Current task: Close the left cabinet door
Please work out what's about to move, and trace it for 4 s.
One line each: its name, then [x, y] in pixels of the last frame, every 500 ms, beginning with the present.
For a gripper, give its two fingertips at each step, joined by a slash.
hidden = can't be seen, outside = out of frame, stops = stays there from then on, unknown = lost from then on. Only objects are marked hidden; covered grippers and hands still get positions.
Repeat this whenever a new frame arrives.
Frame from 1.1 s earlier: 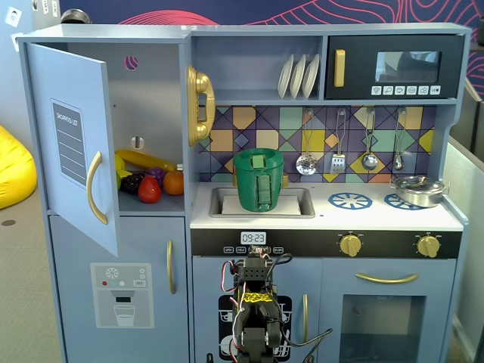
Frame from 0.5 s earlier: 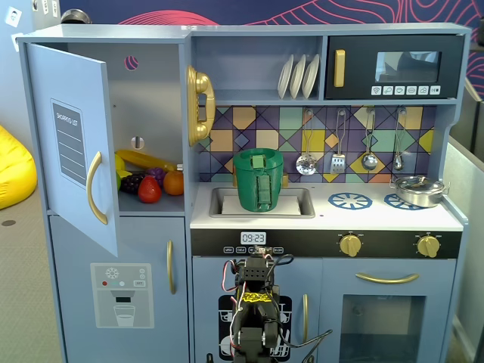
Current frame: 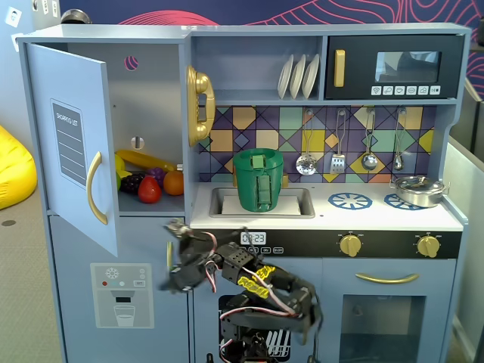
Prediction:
blue cabinet door with shopping list: [74, 141] [74, 141] [80, 140] [86, 139] [93, 136] [102, 130] [109, 126] stops
black robot gripper: [163, 277]/[160, 288] [107, 278]/[107, 292] [97, 261]/[97, 275] [88, 243]/[87, 258] [102, 234]/[102, 248] [152, 235]/[151, 249] [199, 241]/[198, 254] [234, 264]/[234, 276] [255, 278]/[255, 289]

